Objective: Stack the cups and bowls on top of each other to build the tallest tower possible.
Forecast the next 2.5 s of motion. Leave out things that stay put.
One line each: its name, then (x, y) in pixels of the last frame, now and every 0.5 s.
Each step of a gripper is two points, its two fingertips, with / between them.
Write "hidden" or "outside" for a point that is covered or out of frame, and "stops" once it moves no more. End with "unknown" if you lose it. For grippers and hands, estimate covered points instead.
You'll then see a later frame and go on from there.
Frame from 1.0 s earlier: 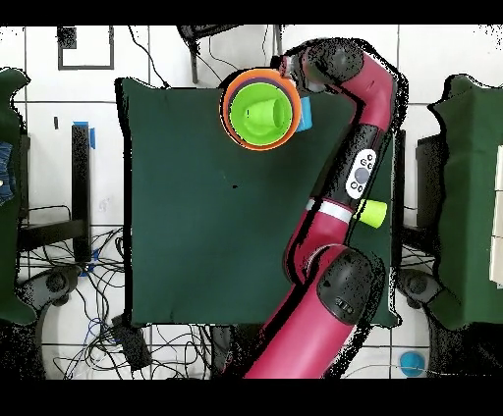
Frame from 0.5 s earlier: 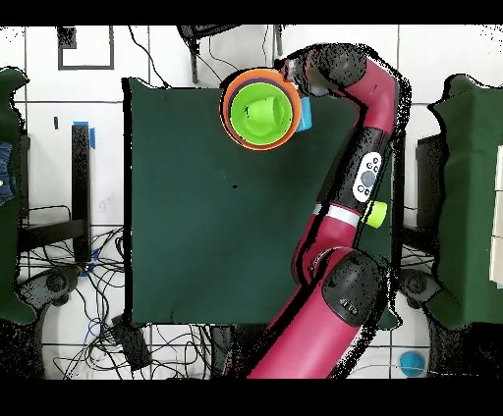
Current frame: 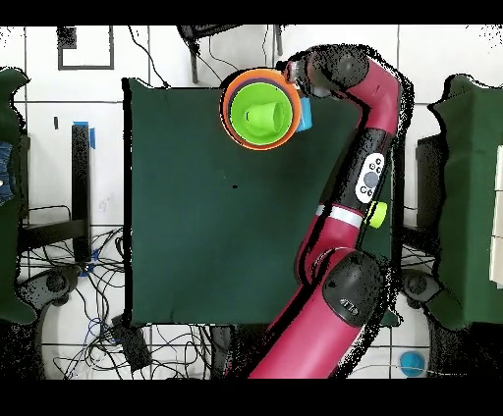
gripper: (285, 72)/(299, 72) (285, 69)/(299, 69) (285, 65)/(298, 65) (280, 63)/(294, 63) (289, 72)/(302, 69) (297, 83)/(311, 80)

